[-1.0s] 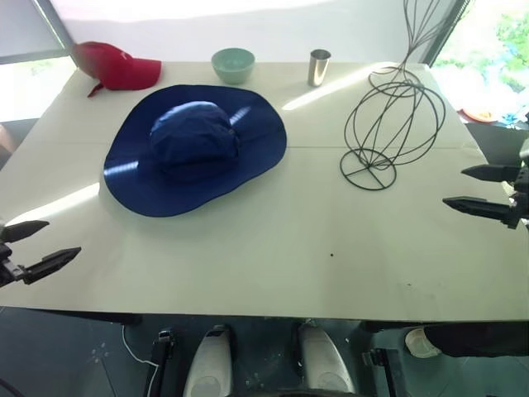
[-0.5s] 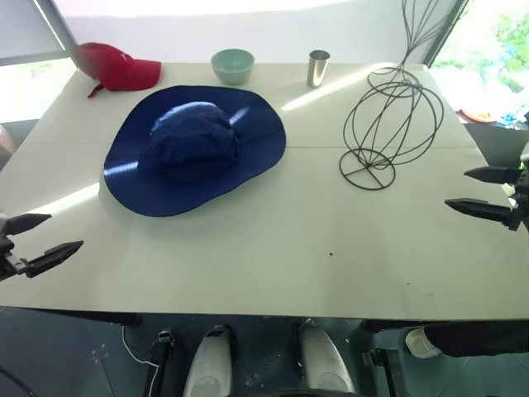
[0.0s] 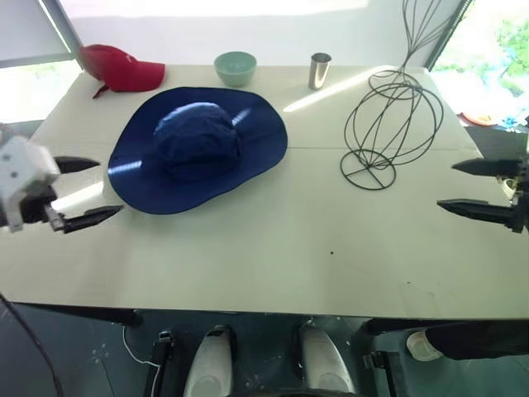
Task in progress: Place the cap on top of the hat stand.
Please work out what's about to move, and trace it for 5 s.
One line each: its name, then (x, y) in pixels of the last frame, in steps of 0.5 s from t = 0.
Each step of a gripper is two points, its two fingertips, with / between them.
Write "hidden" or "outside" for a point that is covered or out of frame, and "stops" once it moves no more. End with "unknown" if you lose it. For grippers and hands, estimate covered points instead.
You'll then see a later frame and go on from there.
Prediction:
navy wide-brimmed hat: (195, 149) (197, 144) (199, 138) (205, 127) (258, 90) (335, 71) (396, 86) (422, 128) (409, 144) (398, 162) (396, 165)
left gripper: (101, 164)/(124, 206) (152, 158)/(163, 196) (181, 154)/(186, 181) (211, 143)/(212, 152) (265, 74)/(266, 80) (336, 47)/(338, 53) (389, 77)/(389, 82) (404, 146)/(402, 150) (392, 153)/(389, 157) (365, 178)/(363, 182) (350, 170)/(347, 174)
right gripper: (451, 167)/(436, 203) (440, 175)/(424, 215) (437, 181)/(418, 222) (447, 179)/(424, 219) (510, 155)/(474, 189) (527, 150)/(501, 181) outside outside outside outside outside

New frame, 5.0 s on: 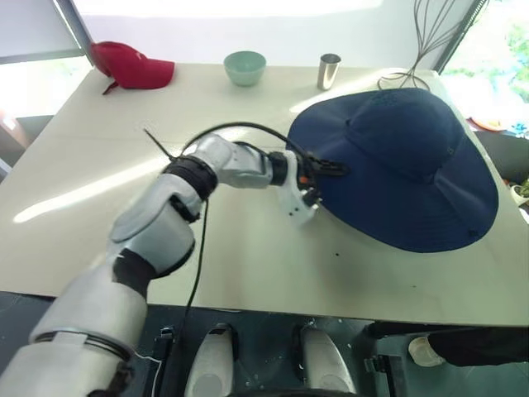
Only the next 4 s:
navy wide-brimmed hat: (396, 165) (383, 145) (395, 163) (393, 164) (394, 164) (388, 167) (390, 165) (392, 159) (397, 157)
left gripper: (350, 170)/(347, 174) (328, 151)/(326, 154) (362, 148)/(360, 152) (349, 160)/(346, 165) (360, 171)/(358, 175) (346, 154)/(337, 187) (366, 150)/(355, 184) (343, 164)/(339, 175) (356, 127)/(354, 132)

